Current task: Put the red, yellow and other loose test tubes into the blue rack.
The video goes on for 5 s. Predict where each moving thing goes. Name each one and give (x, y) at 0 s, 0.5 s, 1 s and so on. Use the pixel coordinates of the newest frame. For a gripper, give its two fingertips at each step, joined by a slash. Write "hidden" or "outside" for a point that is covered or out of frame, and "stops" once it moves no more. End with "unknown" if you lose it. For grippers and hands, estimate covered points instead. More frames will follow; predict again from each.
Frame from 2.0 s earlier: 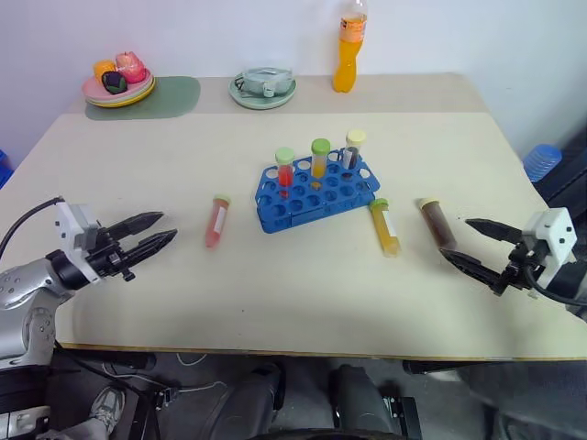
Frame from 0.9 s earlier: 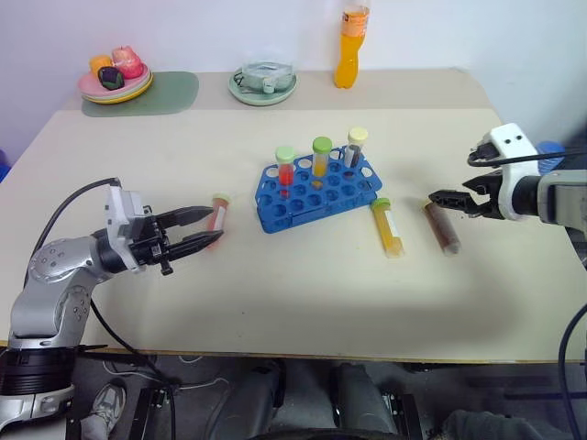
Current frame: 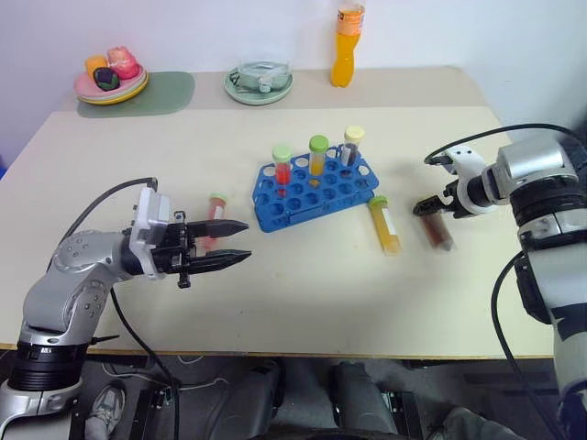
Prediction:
brown test tube with cream cap: (436, 225) (442, 221) (399, 197) (338, 148) (342, 148) (345, 155) (349, 158) (348, 162) (341, 169) (352, 175) (361, 176)
yellow test tube with green cap: (385, 225) (382, 224) (382, 224) (379, 221) (372, 223) (364, 220) (365, 222) (365, 222) (364, 223) (371, 222) (379, 225)
red test tube with pale green cap: (214, 221) (210, 222) (210, 222) (210, 222) (205, 222) (195, 226) (197, 226) (197, 226) (196, 227) (203, 225) (210, 223)
left gripper: (249, 226)/(252, 253) (247, 227)/(251, 254) (239, 219)/(246, 243) (228, 186)/(241, 204) (212, 170)/(228, 186) (207, 174)/(224, 190) (204, 176)/(220, 192) (204, 177)/(220, 192) (205, 178)/(222, 193) (212, 179)/(228, 194) (228, 178)/(242, 195)
right gripper: (419, 203)/(413, 212) (424, 203)/(421, 212) (386, 184)/(380, 193) (349, 123)/(325, 130) (355, 131)/(332, 134) (357, 139)/(335, 140) (362, 144)/(341, 143) (360, 150)/(338, 148) (355, 151)/(330, 160) (381, 137)/(349, 157) (392, 178)/(365, 188)

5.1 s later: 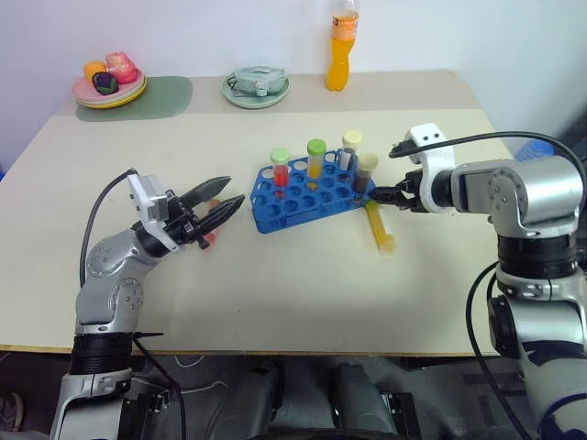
brown test tube with cream cap: (363, 176) (360, 172) (355, 174) (356, 173) hidden hidden hidden (345, 172) stops
yellow test tube with green cap: (381, 225) (377, 222) (382, 221) (368, 240) (344, 220) (322, 170) (311, 155) (308, 166) (312, 172) (312, 178) (311, 184)
red test tube with pale green cap: (211, 223) (207, 223) (205, 224) (205, 224) (203, 224) (199, 225) stops
left gripper: (231, 178)/(245, 195) (238, 182)/(251, 201) (238, 187)/(251, 205) (237, 186)/(251, 204) (228, 182)/(243, 199) (214, 176)/(230, 191) (208, 172)/(225, 187) (210, 177)/(226, 192) (218, 196)/(232, 211) (219, 199)/(233, 213) (211, 188)/(227, 197)
right gripper: (394, 186)/(368, 194) (373, 205)/(366, 213) (369, 198)/(363, 208) (351, 215)/(344, 228) (335, 194)/(322, 207) (328, 143)/(307, 153) (323, 127)/(299, 137) (320, 141)/(297, 149) (324, 149)/(301, 158) (327, 150)/(300, 166) (335, 156)/(304, 183)

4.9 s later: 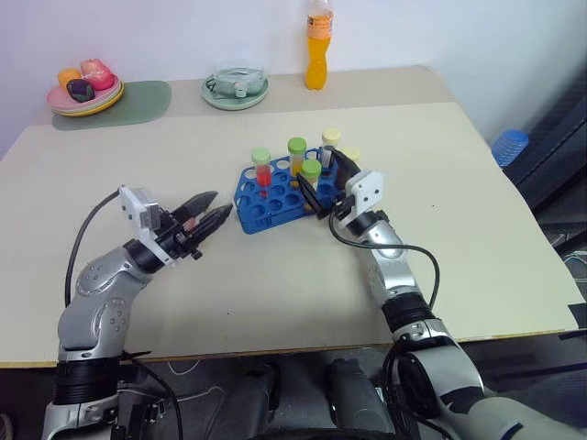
brown test tube with cream cap: (346, 171) (353, 171) (355, 171) (353, 171) (350, 171) (351, 170) (368, 173) (365, 173) stops
yellow test tube with green cap: (310, 184) (316, 183) (319, 183) (317, 183) (315, 182) (316, 181) (332, 183) (329, 183) stops
red test tube with pale green cap: (195, 226) (203, 224) (204, 225) (200, 223) (195, 221) (202, 207) (254, 155) (295, 177) (300, 182) (298, 185) (295, 193)
left gripper: (218, 192)/(233, 204) (182, 168)/(205, 169) (197, 172)/(204, 179) (200, 185)/(207, 194) (199, 193)/(206, 205) (207, 193)/(213, 198) (248, 140)/(270, 147) (291, 163)/(310, 172) (295, 170)/(313, 178) (292, 174)/(310, 183) (289, 185)/(306, 192)
right gripper: (329, 148)/(296, 172) (360, 190)/(336, 225) (351, 169)/(332, 214) (349, 179)/(333, 225) (349, 189)/(334, 236) (352, 200)/(339, 246) (360, 212)/(344, 253) (375, 215)/(356, 254) (384, 217)/(363, 255) stops

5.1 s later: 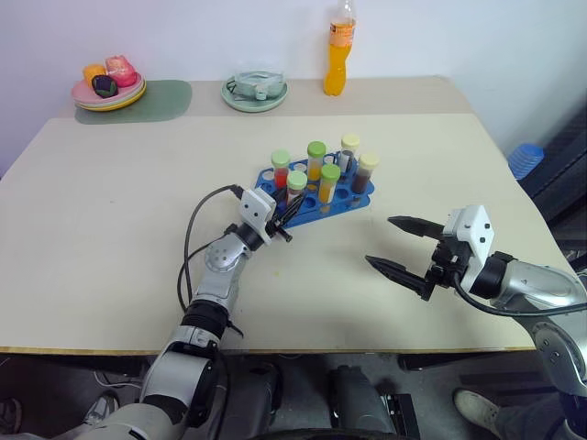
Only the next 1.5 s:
left gripper: (289, 187)/(305, 194) (289, 186)/(309, 196) (272, 187)/(306, 211) (224, 201)/(255, 226)

